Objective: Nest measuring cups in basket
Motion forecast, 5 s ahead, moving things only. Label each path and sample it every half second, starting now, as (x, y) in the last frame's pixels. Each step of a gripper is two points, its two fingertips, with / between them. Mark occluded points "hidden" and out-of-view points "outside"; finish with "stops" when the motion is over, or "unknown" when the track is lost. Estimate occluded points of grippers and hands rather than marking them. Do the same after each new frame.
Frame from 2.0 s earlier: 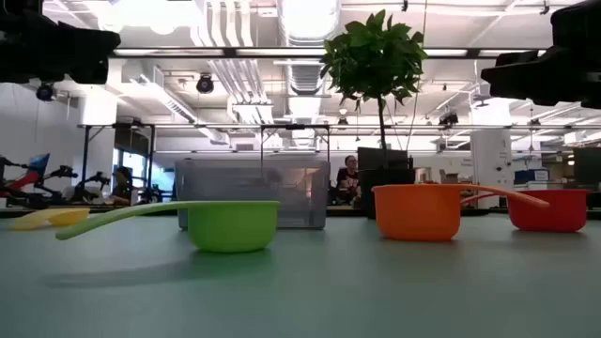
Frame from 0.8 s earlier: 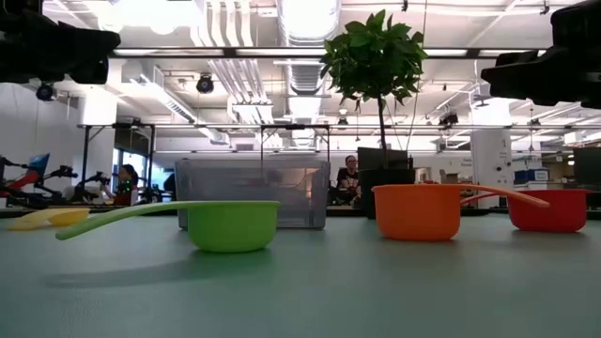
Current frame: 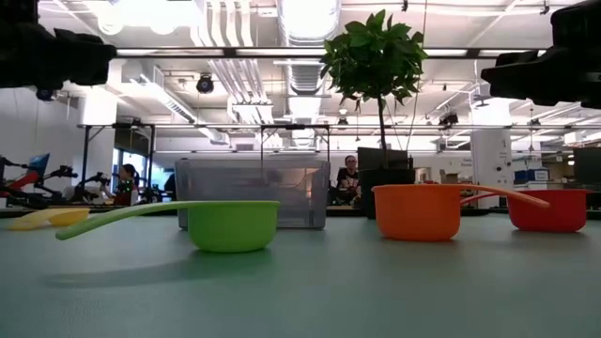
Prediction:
robot's left gripper: (113, 53)/(113, 53) (113, 55)/(113, 55) (113, 54)/(113, 54) (107, 6)/(107, 6) outside outside outside (353, 24)/(353, 24) (403, 56)/(403, 56) (422, 136)/(427, 137) (422, 173)/(431, 182)
robot's right gripper: (488, 86)/(488, 86) (487, 87)/(487, 87) (485, 84)/(485, 84) (482, 21)/(482, 21) outside stops

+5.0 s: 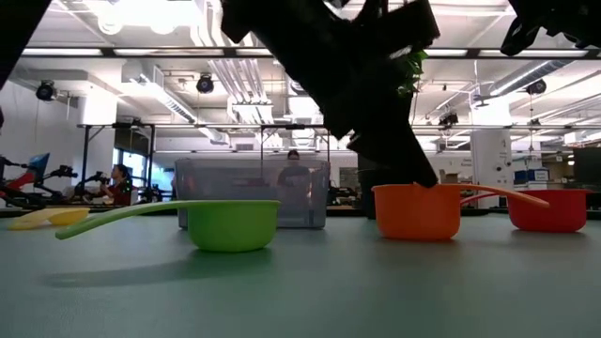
orange measuring cup: (428, 210) (428, 210) (428, 203) (441, 131) (396, 16) (221, 14) (91, 64) (13, 106) (12, 132) (13, 152) (10, 188)
robot's left gripper: (422, 173)/(431, 182) (412, 192)/(416, 198) (413, 196)/(414, 197) (447, 112)/(447, 112) outside outside (21, 40)/(21, 40) outside outside outside outside

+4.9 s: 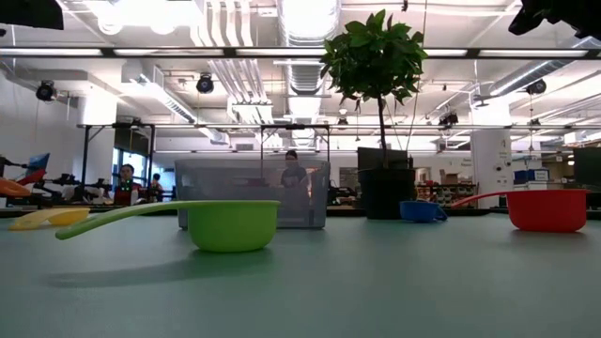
robot's left gripper: outside (85, 84)/(95, 84) (94, 125)/(94, 125) (63, 185)/(63, 185) (27, 196)/(27, 196) outside (37, 158)/(37, 158) (15, 188)/(15, 188) outside outside outside

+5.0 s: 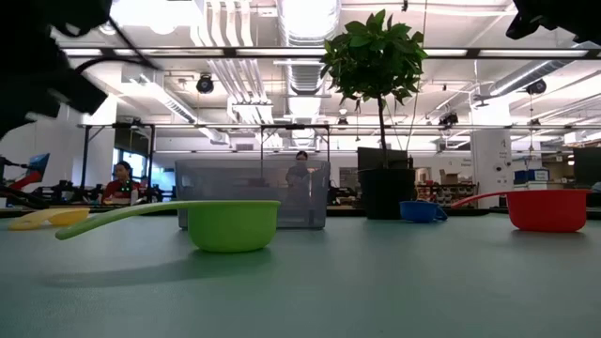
red measuring cup: (541, 208) (541, 208) (541, 208) (541, 208) (541, 208) (541, 208) (541, 208) (541, 208) (541, 208) (551, 208) (513, 165)
robot's left gripper: outside (137, 101)/(137, 101) (185, 123)/(185, 123) outside outside stops
robot's right gripper: outside outside outside outside (438, 52)/(438, 52) (461, 110)/(461, 110) (539, 127)/(539, 127) (562, 164)/(553, 165) (582, 200)/(561, 195) (579, 204)/(579, 204) (534, 155)/(534, 155)

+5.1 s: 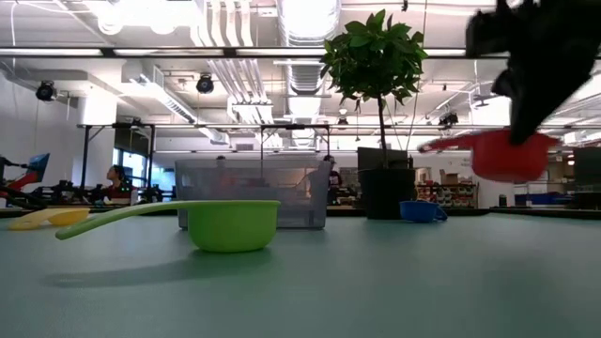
red measuring cup: (503, 154) (388, 124) (272, 95) (183, 78) (113, 71) (50, 87) (9, 104) (4, 110) hidden hidden hidden
robot's right gripper: (516, 140)/(516, 140) (419, 90)/(419, 90) (275, 74)/(275, 74) (181, 74)/(181, 74) (109, 27)/(109, 27) (18, 39)/(18, 39) outside outside outside outside (108, 82)/(108, 82)

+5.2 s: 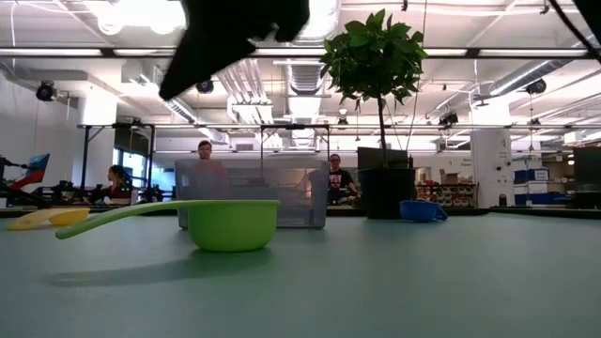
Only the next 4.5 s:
orange measuring cup: hidden hidden hidden hidden (8, 188) (17, 185) (20, 184) (22, 183) stops
robot's right gripper: (159, 86)/(159, 86) (222, 8)/(222, 8) outside outside outside outside (188, 51)/(188, 51) (96, 110)/(96, 110) (37, 141)/(37, 141) (36, 170)/(36, 170)

